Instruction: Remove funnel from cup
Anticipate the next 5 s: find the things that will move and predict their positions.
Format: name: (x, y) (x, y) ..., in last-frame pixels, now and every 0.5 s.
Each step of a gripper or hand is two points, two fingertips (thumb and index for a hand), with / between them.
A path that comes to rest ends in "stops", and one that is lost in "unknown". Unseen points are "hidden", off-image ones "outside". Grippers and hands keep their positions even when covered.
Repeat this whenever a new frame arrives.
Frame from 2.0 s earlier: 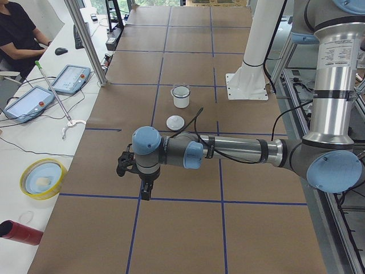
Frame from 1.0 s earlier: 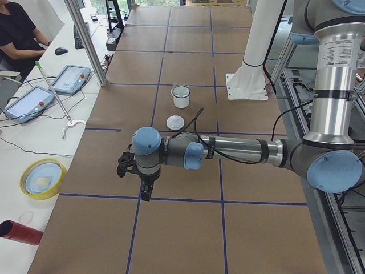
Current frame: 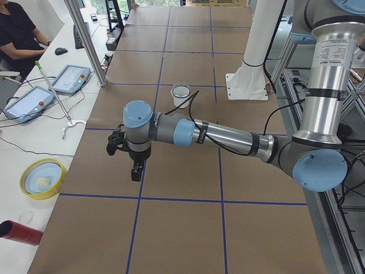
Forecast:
hand on the left: (45, 49)/(47, 50) (45, 49)/(47, 50) (45, 48)/(48, 49) (46, 46)/(49, 47) (46, 44)/(50, 45) (50, 44)/(54, 45) (57, 45)/(64, 47) stops
robot's left gripper: (139, 179)/(144, 160) (148, 134)/(152, 119) (157, 106)/(161, 94) (161, 98)/(166, 87) (172, 98)/(174, 87) (177, 99)/(180, 89) (179, 100)/(180, 94) (179, 99)/(179, 97) (179, 98)/(179, 97) (180, 96)/(180, 96) (181, 95)/(181, 94)

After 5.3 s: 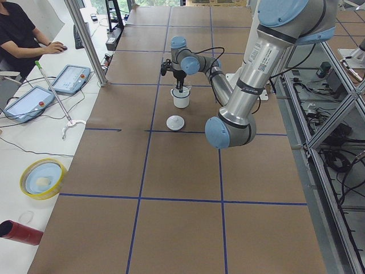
clear funnel: (182, 87) (175, 78) (167, 69) (159, 61) (141, 68) (124, 77) (126, 89) (128, 101) (129, 107) (130, 110) (130, 111)
robot's left gripper: (181, 93)/(181, 92) (177, 88)/(177, 87) (170, 76)/(170, 76) (159, 67)/(160, 67) (137, 74)/(137, 73) (123, 87)/(123, 87) (127, 101)/(127, 101) (128, 110)/(128, 109) (130, 114)/(131, 114) (131, 115)/(132, 113) (129, 113)/(135, 104)

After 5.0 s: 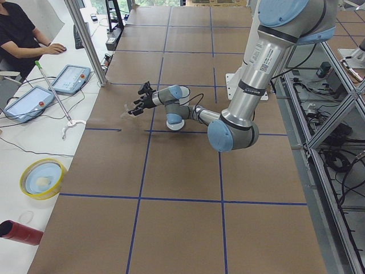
robot's left gripper: (130, 113)/(135, 104) (126, 98)/(134, 89) (136, 92)/(144, 83) (154, 107)/(159, 96) (165, 119)/(167, 108) (172, 121)/(174, 110) (174, 125)/(175, 114) stops

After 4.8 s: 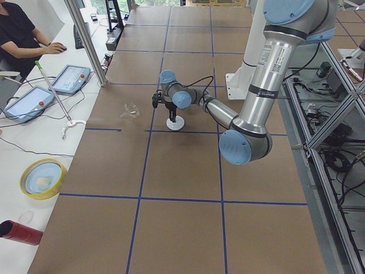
round white lid: (175, 122) (176, 120) (178, 111) (180, 103) (181, 95) (182, 88) stops
hand on the left: (59, 44)/(65, 47) (59, 44)/(65, 47) (59, 44)/(65, 47) (59, 44)/(65, 47) (59, 44)/(65, 47) (59, 44)/(65, 47) (50, 35)/(56, 36) (40, 24)/(47, 25) (39, 21)/(46, 22) (43, 22)/(49, 23) (40, 17)/(44, 16)
robot's left gripper: (174, 123)/(175, 117) (175, 120)/(175, 116) (178, 108)/(179, 104) (174, 88)/(175, 84) (181, 84)/(181, 80) (181, 86)/(181, 82) stops

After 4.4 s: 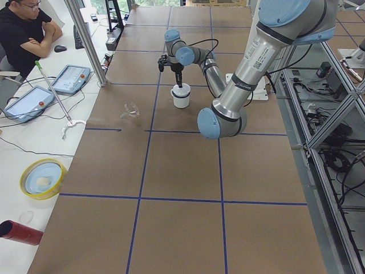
hand on the left: (43, 23)/(50, 24) (40, 18)/(45, 17) (37, 13)/(40, 10) (34, 9)/(35, 5) (34, 10)/(35, 5) (34, 11)/(35, 5) (35, 11)/(37, 6) (39, 23)/(41, 21) (42, 34)/(45, 34) stops

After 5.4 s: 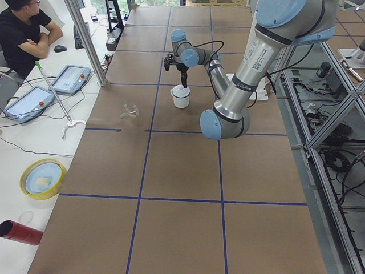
robot's left gripper: (185, 87)/(185, 77) (167, 83)/(169, 71) (142, 96)/(150, 85) (122, 128)/(133, 116) (128, 176)/(139, 159) (140, 198)/(149, 179) stops

